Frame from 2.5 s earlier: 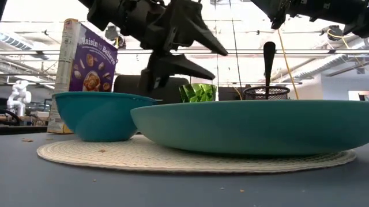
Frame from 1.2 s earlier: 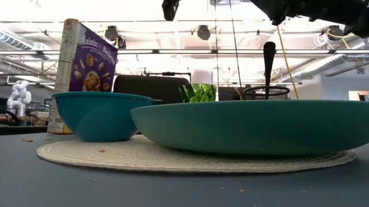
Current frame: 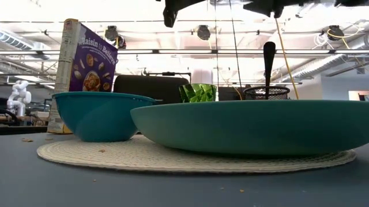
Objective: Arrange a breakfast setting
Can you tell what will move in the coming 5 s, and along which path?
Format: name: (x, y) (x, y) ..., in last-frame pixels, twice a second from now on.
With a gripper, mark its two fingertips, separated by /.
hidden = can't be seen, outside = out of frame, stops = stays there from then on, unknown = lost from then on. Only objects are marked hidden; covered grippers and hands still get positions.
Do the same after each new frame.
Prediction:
robot's right gripper: outside/(244, 6) (246, 10)/(260, 17) (242, 47)/(258, 52) (247, 68)/(264, 73) (247, 73)/(266, 80) (246, 93)/(267, 99) (249, 109)/(271, 112) (250, 113)/(272, 116) (251, 114)/(271, 117) (254, 119)/(271, 122) (250, 105)/(266, 109)

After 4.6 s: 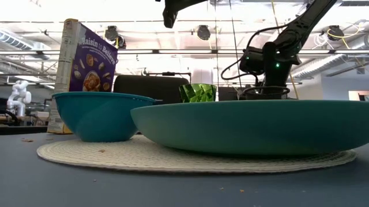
red apple: hidden hidden (252, 71) (236, 26) (257, 9) (262, 5) (267, 0) (259, 2) (249, 1) (244, 1) (245, 3)
robot's right gripper: (254, 119)/(271, 122) (249, 99)/(265, 103) (245, 66)/(258, 73) (236, 18)/(236, 34) outside/(250, 16) outside/(253, 8) outside/(256, 0) outside/(251, 6) outside/(236, 2) outside/(235, 4) outside/(235, 7)

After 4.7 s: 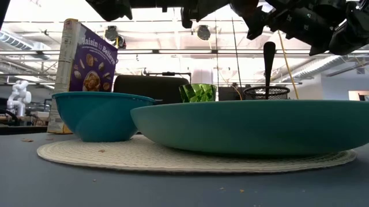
red apple: (244, 1) (245, 4) (245, 5) (245, 5) (244, 3) hidden hidden hidden (169, 19) (154, 56) (146, 87)
robot's left gripper: outside outside outside outside outside outside outside outside (162, 21)/(169, 9) (144, 61)/(150, 53) (141, 82)/(149, 78)
robot's right gripper: outside/(235, 4) outside/(235, 7) outside/(236, 6) outside/(236, 6) outside/(234, 7) outside/(233, 10) outside/(233, 11) outside/(233, 11) outside/(233, 10) outside/(232, 11) outside/(232, 14)

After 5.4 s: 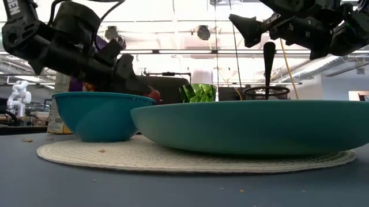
robot's left gripper: (143, 93)/(151, 89) (141, 106)/(150, 102) (137, 105)/(148, 101) (134, 110)/(145, 108) (135, 109)/(145, 107) (135, 109)/(145, 107) (133, 110)/(147, 107) (133, 110)/(147, 107) (136, 106)/(151, 97) (147, 93)/(161, 79) (165, 94)/(183, 78)

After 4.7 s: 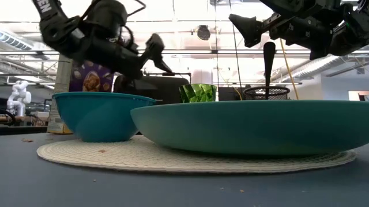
robot's left gripper: (159, 87)/(173, 70) (153, 95)/(175, 84) (134, 111)/(157, 100) (131, 122)/(154, 112) (131, 128)/(153, 118) (133, 123)/(152, 116) (136, 110)/(154, 109) (142, 104)/(157, 108) (146, 108)/(163, 112) (147, 113)/(164, 116) (146, 116)/(163, 120)
robot's right gripper: outside/(232, 16) outside/(232, 16) outside/(231, 17) outside/(231, 19) (254, 0)/(231, 23) (254, 1)/(231, 23) (254, 2)/(231, 21) (240, 11)/(227, 30) (240, 11)/(227, 28) stops

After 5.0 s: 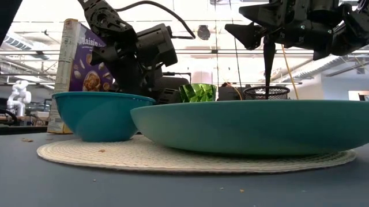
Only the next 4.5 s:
robot's left gripper: (146, 116)/(163, 120) (146, 117)/(163, 121) (145, 117)/(164, 122) (145, 121)/(165, 125) (145, 123)/(165, 128) (146, 119)/(164, 125) (161, 97)/(178, 98) (168, 99)/(184, 98) (171, 108)/(184, 102) (169, 109)/(182, 104)
robot's right gripper: (240, 11)/(227, 27) (240, 11)/(227, 26) (240, 11)/(227, 26) (240, 11)/(227, 26) (240, 11)/(227, 26) (240, 12)/(227, 27) (240, 15)/(227, 30) (237, 16)/(227, 33) (235, 19)/(226, 36) (235, 19)/(226, 36)

